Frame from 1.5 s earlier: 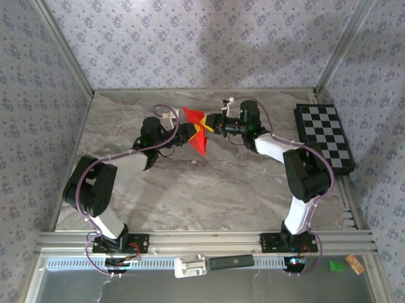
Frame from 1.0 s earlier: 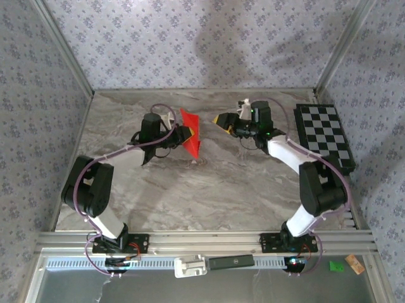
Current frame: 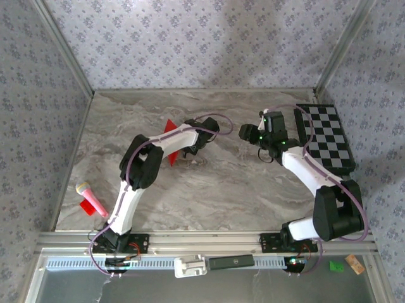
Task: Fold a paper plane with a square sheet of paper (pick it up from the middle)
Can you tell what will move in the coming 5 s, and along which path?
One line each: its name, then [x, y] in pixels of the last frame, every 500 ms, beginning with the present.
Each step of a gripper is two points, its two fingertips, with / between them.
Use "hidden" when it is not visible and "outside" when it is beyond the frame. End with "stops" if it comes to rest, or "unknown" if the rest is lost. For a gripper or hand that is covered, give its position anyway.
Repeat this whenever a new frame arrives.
red folded paper: [173, 141] [178, 145] [183, 149] [190, 151] [194, 151] [194, 150] [196, 150] [202, 152] [209, 156] [209, 158] [210, 162]
robot's left gripper: [179, 144]/[180, 145] [181, 147]/[183, 149] [184, 149]/[190, 151] [202, 155]/[214, 155] [209, 154]/[222, 150] [186, 155]/[198, 150] [187, 155]/[195, 152] [197, 157]/[202, 157] [204, 159]/[208, 159] [202, 162]/[207, 163] [200, 164]/[205, 166]
robot's right gripper: [242, 130]/[252, 134] [244, 131]/[254, 135] [244, 131]/[253, 135] [245, 132]/[254, 136] [239, 135]/[249, 140] [233, 139]/[243, 143] [230, 139]/[240, 143] [222, 145]/[227, 148] [215, 149]/[218, 150] [216, 148]/[219, 149] [219, 153]/[222, 155]

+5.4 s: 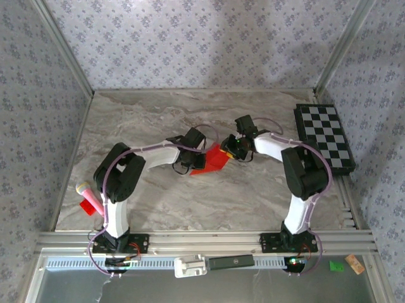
red folded paper: [211, 160] [212, 159] [213, 158] [214, 157] [217, 153] [220, 150] [222, 148] [223, 146] [225, 146] [226, 154] [227, 154]
robot's left gripper: [200, 166]/[202, 166] [202, 166]/[203, 165] [202, 166]/[203, 165] [202, 166]/[203, 166] [201, 166]/[203, 165] [199, 158]/[208, 159] [210, 157]/[217, 164] [213, 160]/[217, 167] [213, 161]/[216, 165] [214, 164]/[215, 165] [214, 166]/[215, 167]
robot's right gripper: [222, 150]/[228, 154] [226, 160]/[231, 166] [218, 163]/[223, 169] [217, 159]/[219, 162] [218, 159]/[218, 159] [223, 153]/[223, 154] [226, 154]/[226, 155] [226, 153]/[226, 153] [226, 153]/[226, 153] [225, 151]/[230, 159] [232, 146]/[239, 156]

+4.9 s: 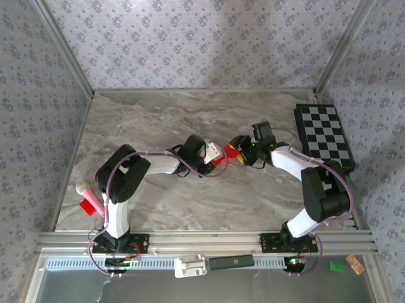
robot's left gripper: [214, 167]/[214, 167] [214, 163]/[214, 163] [215, 162]/[215, 162] [217, 162]/[217, 162] [218, 160]/[218, 160] [218, 161]/[218, 161] [217, 162]/[217, 162] [217, 163]/[218, 161] [213, 164]/[216, 162] [211, 159]/[213, 158] [218, 162]/[218, 161]
robot's right gripper: [231, 146]/[238, 156] [236, 145]/[244, 154] [235, 147]/[245, 153] [227, 153]/[238, 158] [225, 152]/[235, 156] stops

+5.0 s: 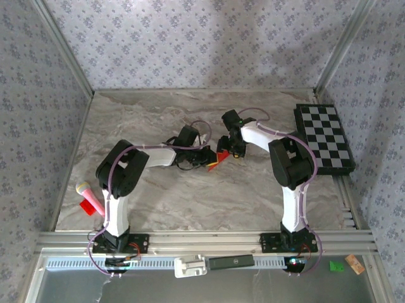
robot's right gripper: [222, 152]/[236, 156] [223, 152]/[236, 155] [223, 152]/[236, 156] [223, 153]/[236, 156] [223, 153]/[236, 156] [223, 152]/[236, 155] [230, 141]/[242, 146] [221, 152]/[222, 152] [219, 157]/[219, 157] [221, 157]/[221, 157] [225, 157]/[225, 157]

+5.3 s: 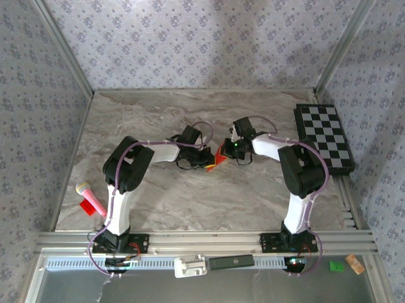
robot's left gripper: [215, 165]/[215, 165] [215, 165]/[215, 165] [215, 165]/[215, 165] [219, 157]/[219, 157] [220, 159]/[220, 159] [220, 160]/[220, 160] [220, 160]/[220, 160] [220, 160]/[221, 160] [222, 160]/[223, 160] [225, 161]/[226, 161] [224, 164]/[225, 164]
robot's right gripper: [222, 154]/[222, 154] [224, 152]/[224, 152] [226, 152]/[226, 152] [225, 153]/[225, 153] [224, 150]/[226, 151] [233, 148]/[245, 151] [232, 150]/[242, 152] [237, 151]/[242, 152] stops

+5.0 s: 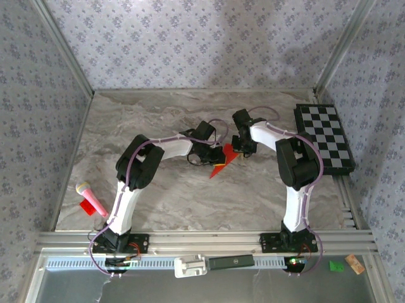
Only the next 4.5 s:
robot's right gripper: [238, 152]/[242, 153] [239, 150]/[242, 152] [233, 152]/[233, 152] [230, 156]/[230, 156] [238, 150]/[239, 150] [252, 141]/[252, 141] [233, 154]/[233, 154] stops

